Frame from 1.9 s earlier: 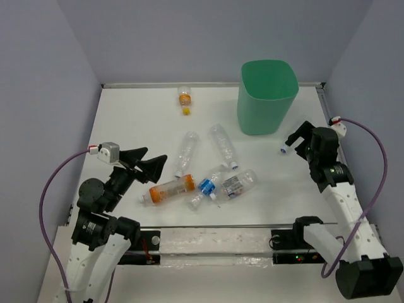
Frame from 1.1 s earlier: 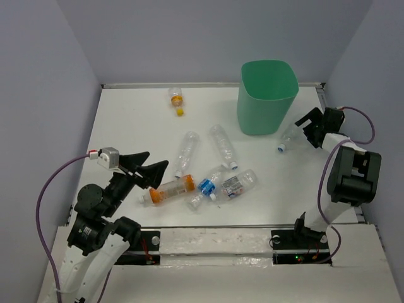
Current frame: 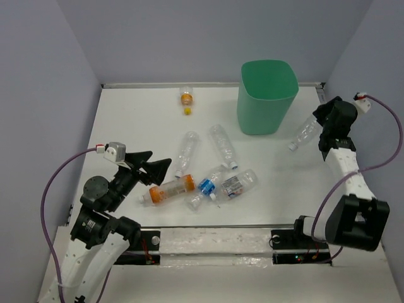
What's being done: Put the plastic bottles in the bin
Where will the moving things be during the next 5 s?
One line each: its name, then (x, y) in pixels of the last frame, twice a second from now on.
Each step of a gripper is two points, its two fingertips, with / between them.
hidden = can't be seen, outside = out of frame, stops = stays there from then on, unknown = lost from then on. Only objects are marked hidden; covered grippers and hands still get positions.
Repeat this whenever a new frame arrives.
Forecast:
clear bottle with blue-white cap: (306, 131) (287, 76) (269, 66) (261, 86) hidden (266, 104) stops
clear bottle with blue-white cap: (223, 146) (223, 146) (223, 146) (223, 146) (224, 146) (224, 146) (222, 136) (245, 83) (269, 62) (271, 86) (272, 97)
clear unlabelled bottle: (186, 154) (186, 154) (186, 154) (186, 154) (186, 154) (186, 154) (186, 154) (186, 154) (188, 142) (194, 111) (216, 82)
robot's left gripper: (152, 152)/(170, 158) (152, 150)/(171, 154) (152, 147)/(171, 148) (158, 131)/(178, 128) (171, 139)/(191, 137) (173, 141)/(192, 140) (176, 141)/(195, 139) (182, 139)/(198, 138) (183, 138)/(196, 137) (184, 108)/(198, 106) (208, 43)/(223, 40)
robot's right gripper: (322, 106)/(329, 113) (303, 39)/(314, 44) (267, 36)/(287, 40) (255, 57)/(273, 57) (211, 124)/(227, 117) (211, 134)/(225, 129) (209, 129)/(220, 124) (230, 41)/(249, 36) (270, 32)/(287, 31) (268, 45)/(292, 47) (291, 87)/(311, 95)

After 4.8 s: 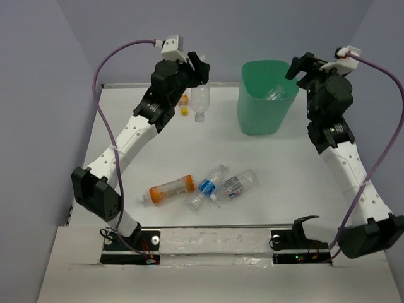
clear unlabelled bottle: (200, 90) (239, 69) (262, 61) (258, 76) (255, 88) (257, 86) (260, 85) stops
small bottle with yellow cap: (182, 100) (184, 100) (184, 100) (182, 100) (182, 100) (182, 100) (183, 100) (183, 101) (214, 55) (257, 58) hidden
robot's left gripper: (194, 67)/(209, 65) (238, 28)/(254, 25) (252, 37)/(267, 36) (246, 45)/(268, 45) (174, 28)/(197, 20) (172, 93)/(189, 89) (172, 95)/(186, 90) (176, 96)/(187, 93) (194, 39)/(209, 36) (249, 37)/(265, 37) (257, 64)/(279, 67)
robot's right gripper: (295, 57)/(320, 65) (282, 115)/(299, 123) (275, 126)/(290, 130) (267, 132)/(282, 134) (265, 132)/(280, 135) (261, 133)/(275, 134) (257, 134)/(271, 135) (256, 133)/(270, 134) (256, 134)/(270, 134) (260, 147)/(273, 145) (258, 154)/(270, 151)

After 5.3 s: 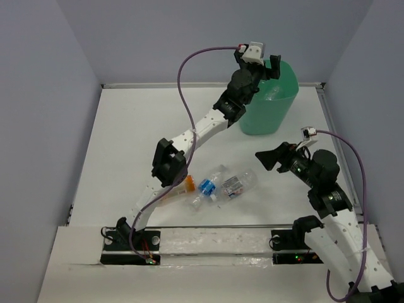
wide clear bottle with printed label: (235, 186) (235, 186) (235, 186) (233, 187) (237, 189) (249, 173) (255, 86) hidden (268, 91) stops
robot's left gripper: (255, 50)/(279, 53) (200, 70)/(225, 72) (163, 130)/(186, 132) (160, 144)/(183, 149) (162, 145)/(184, 151) (165, 145)/(187, 152) (160, 143)/(182, 148) (159, 143)/(181, 148) (157, 142)/(179, 146) stops
robot's right gripper: (255, 153)/(268, 152) (244, 168)/(261, 170) (241, 175)/(260, 181) (234, 172)/(253, 180) (237, 175)/(255, 182) (249, 155)/(265, 161) (258, 60)/(281, 64) (274, 38)/(297, 39) (253, 55)/(280, 53) (215, 163)/(236, 164) (208, 175)/(227, 180)

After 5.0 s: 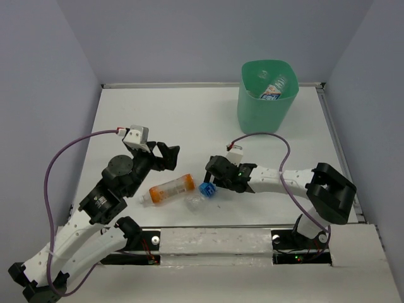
bottle with blue label: (207, 189) (214, 187) (224, 177) (230, 120) (272, 63) (264, 75) stops
long bottle with orange label: (169, 190) (169, 190) (169, 190) (169, 190) (169, 190) (169, 190) (169, 190) (168, 191) (168, 190) (203, 138) (261, 65)
robot's left gripper: (156, 142)/(178, 146) (134, 141)/(154, 144) (126, 141)/(147, 141) (121, 141)/(141, 140) (103, 147)/(120, 140) (99, 152)/(115, 139) (96, 153)/(111, 139) (84, 159)/(96, 144) (82, 160)/(95, 144) (87, 156)/(101, 142) (145, 137)/(166, 135)
robot's right gripper: (208, 176)/(227, 180) (215, 173)/(230, 178) (229, 161)/(243, 165) (236, 89)/(255, 91) (279, 41)/(297, 43) (261, 61)/(285, 59) (169, 142)/(178, 122) (168, 192)/(170, 172) (163, 202)/(164, 188) (179, 146)/(186, 135) (265, 49)/(280, 49)

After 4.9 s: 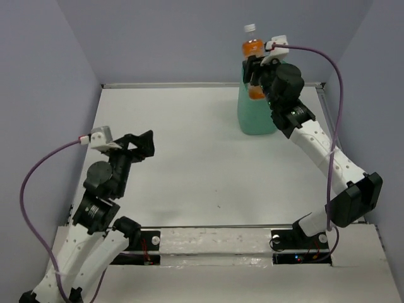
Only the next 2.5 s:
long bottle with orange label: (254, 64) (278, 70) (280, 75) (283, 80) stops
robot's left gripper: (130, 135)/(151, 130) (146, 135)/(166, 136) (146, 135)/(166, 136) (144, 135)/(164, 135) (140, 134)/(161, 133) (118, 127)/(139, 128)
robot's right gripper: (244, 61)/(259, 58) (273, 66)/(286, 68) (269, 71)/(287, 79) (281, 60)/(301, 69) (279, 69)/(299, 76) (314, 121)/(331, 113)

